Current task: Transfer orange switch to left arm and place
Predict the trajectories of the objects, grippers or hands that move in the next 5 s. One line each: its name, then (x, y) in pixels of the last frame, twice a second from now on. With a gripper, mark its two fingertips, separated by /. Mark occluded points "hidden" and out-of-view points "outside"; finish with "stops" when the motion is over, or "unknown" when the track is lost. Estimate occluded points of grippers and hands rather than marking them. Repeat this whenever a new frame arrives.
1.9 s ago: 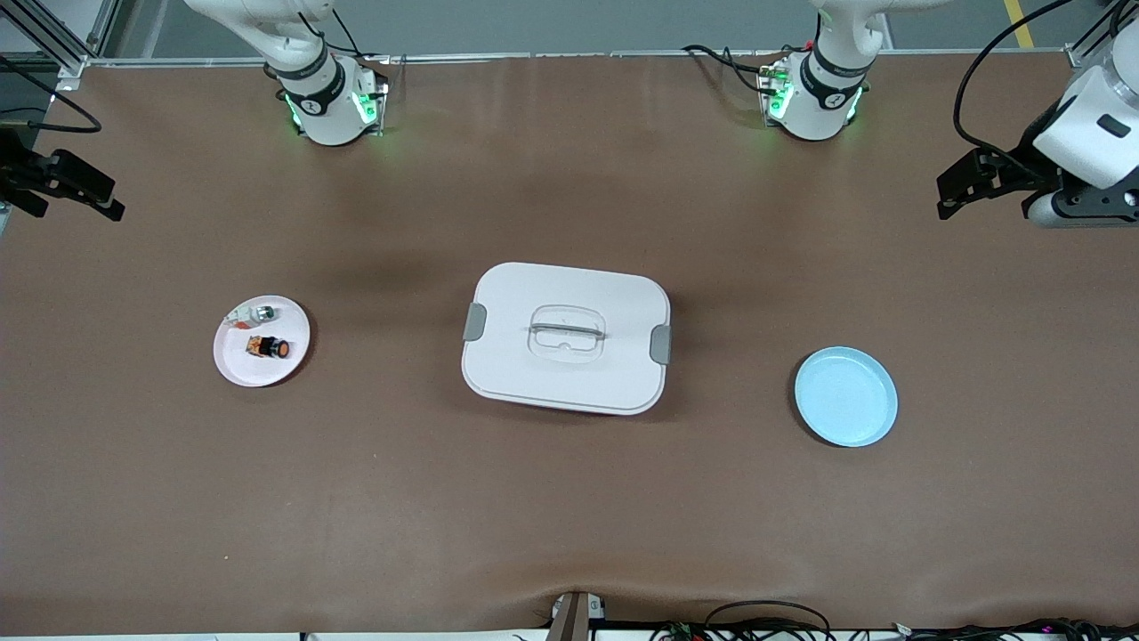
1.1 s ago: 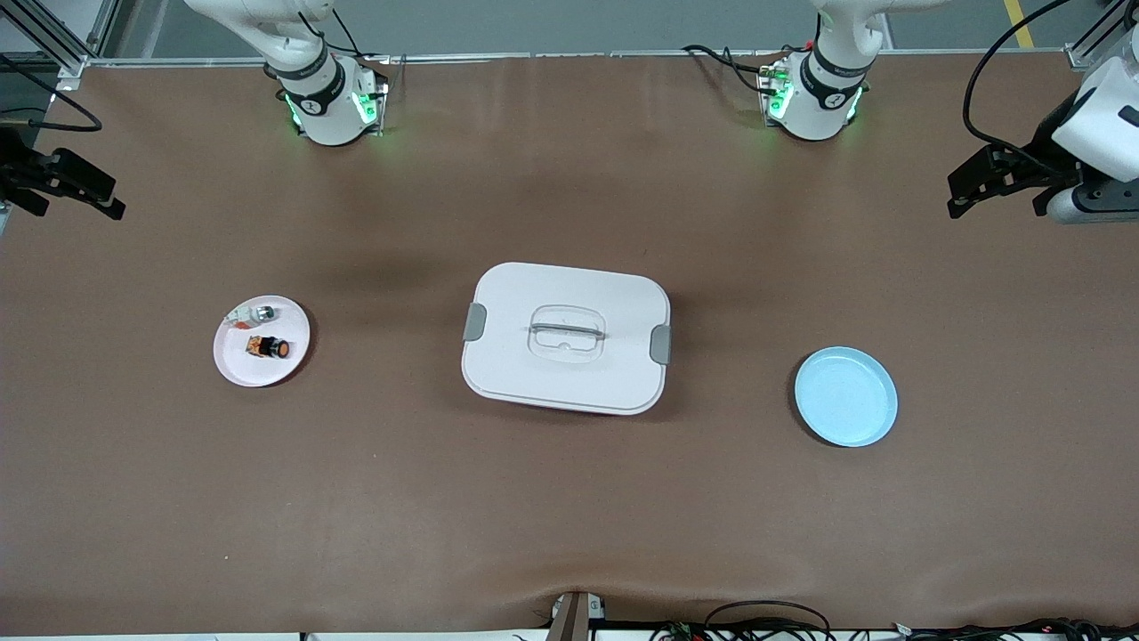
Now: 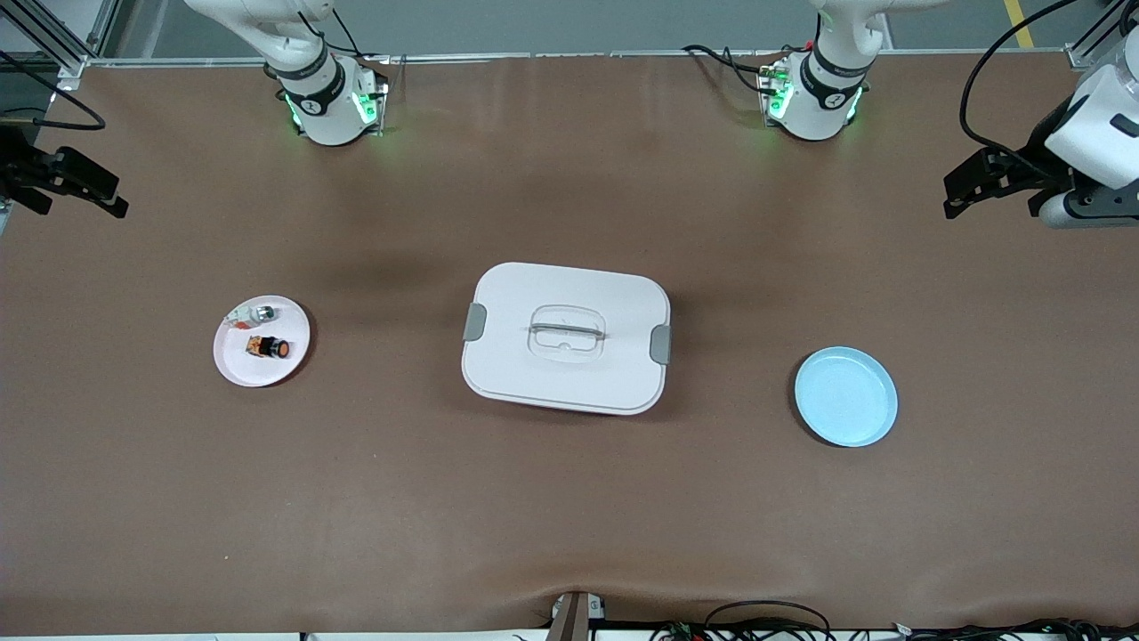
robot's right gripper: (52, 208)/(122, 212) (53, 209)/(124, 212) (63, 239)/(131, 242) (91, 263)/(156, 266) (138, 279)/(190, 285) (179, 307)/(226, 312) (211, 337)/(255, 341) (230, 350)/(273, 351) (239, 350)/(282, 350) stops

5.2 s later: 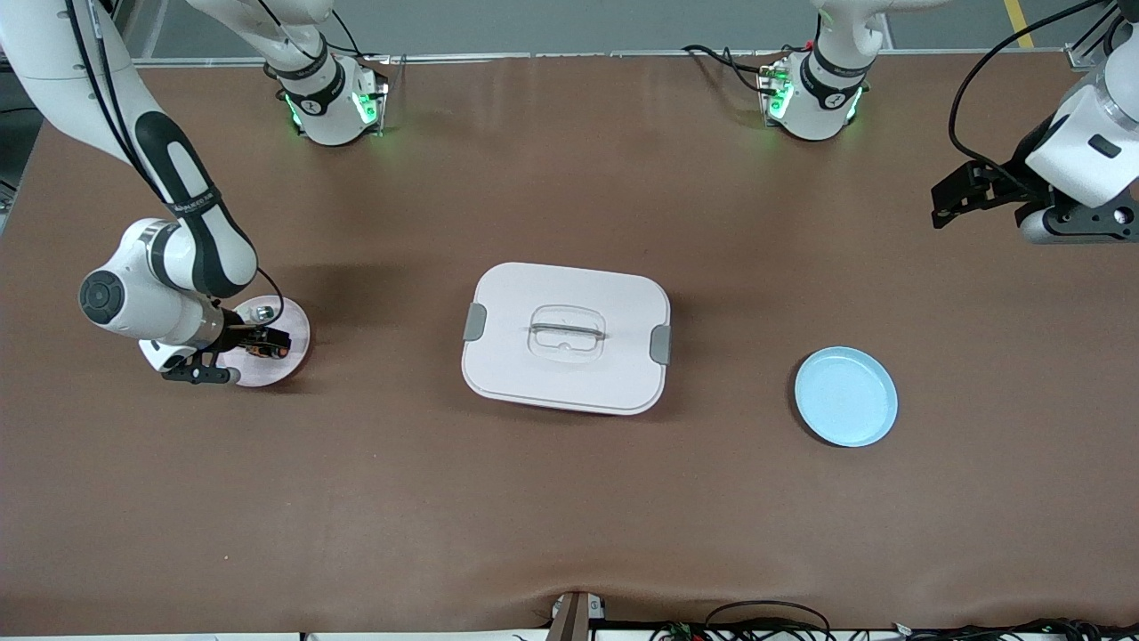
orange and black switch: (269, 347) (269, 347) (274, 342) (295, 326) (347, 307) (396, 297) (439, 300) (482, 303) (516, 306) (535, 311) (552, 317)
robot's left gripper: (937, 222)/(1014, 221) (937, 227)/(1013, 226) (935, 227)/(1010, 227) (913, 222)/(985, 225) (870, 217)/(939, 222) (784, 227)/(845, 234) (706, 230)/(756, 243) (648, 242)/(688, 253) (618, 274)/(651, 285) (595, 300)/(626, 312) (565, 305)/(595, 317)
robot's right gripper: (243, 342)/(284, 344) (250, 342)/(281, 345) (262, 332)/(289, 340) (285, 311)/(311, 327) (341, 293)/(367, 317) (410, 273)/(432, 306) (464, 279)/(481, 319) (503, 290)/(513, 336) (522, 291)/(530, 338) (540, 295)/(548, 342) (560, 302)/(567, 349)

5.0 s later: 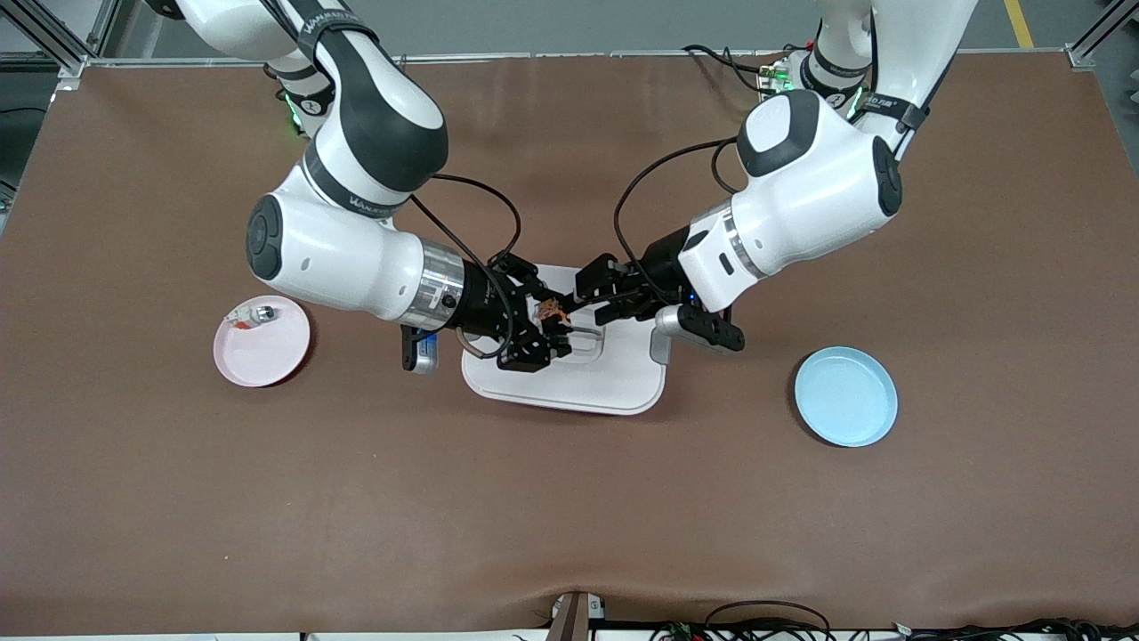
orange and black switch: (553, 317) (554, 318) (555, 318) (555, 320) (557, 324) (598, 366) (693, 392) (804, 404) (864, 396) (866, 389) (858, 386)
robot's left gripper: (565, 306)/(595, 317) (561, 326)/(590, 335) (554, 328)/(583, 338) (545, 330)/(568, 338) (546, 332)/(563, 338) (579, 357)/(598, 364) (679, 391)/(699, 398) (807, 394)/(824, 407) (865, 383)/(879, 399) (874, 377)/(883, 395) (863, 372)/(868, 389)
robot's right gripper: (560, 303)/(567, 350) (561, 306)/(567, 352) (563, 308)/(569, 355) (564, 312)/(570, 359) (565, 313)/(570, 360) (554, 310)/(561, 373) (451, 315)/(478, 367) (317, 307)/(364, 339) (202, 295)/(262, 310) (133, 282)/(199, 289) (129, 276)/(197, 281)

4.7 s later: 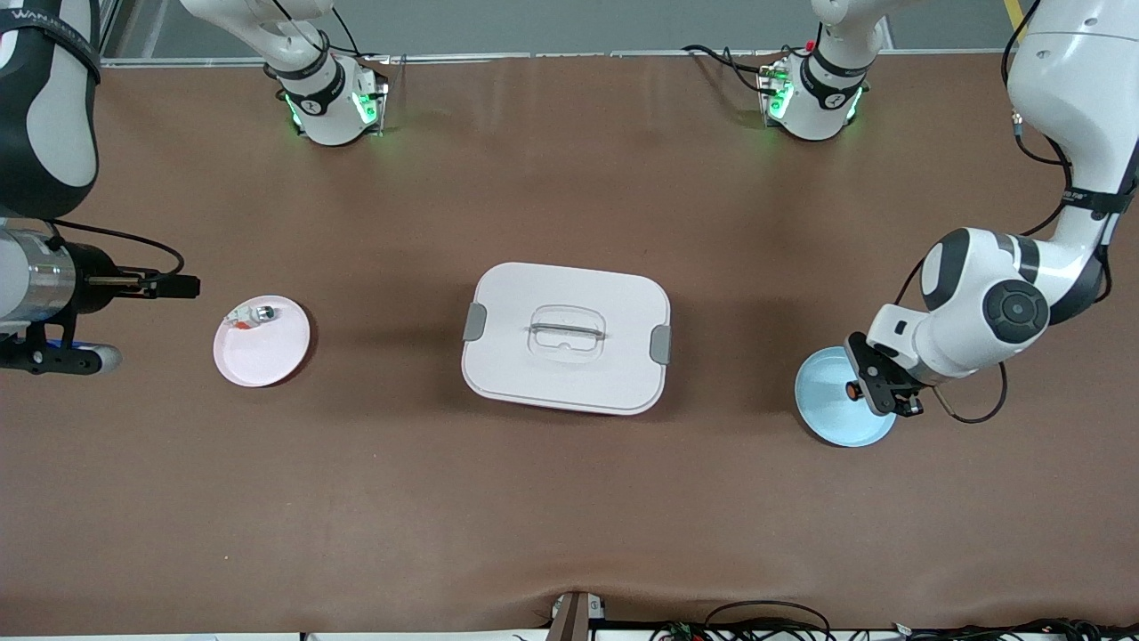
robot's left gripper: (867, 379)/(874, 396) (862, 377)/(867, 394) (853, 387)/(855, 404) (858, 378)/(869, 422) (875, 380)/(906, 427) (926, 358)/(977, 400) (957, 331)/(1025, 355) (945, 303)/(1018, 307) (986, 264)/(1066, 260) (975, 211)/(1054, 209) (959, 184)/(1036, 184)
robot's right gripper: (127, 279)/(195, 286) (129, 272)/(197, 277) (125, 268)/(193, 273) (108, 262)/(175, 268) (59, 232)/(130, 239) (52, 230)/(125, 237) (63, 217)/(134, 223) (62, 206)/(133, 213) (68, 206)/(138, 212) (79, 196)/(148, 202) (76, 199)/(145, 204)

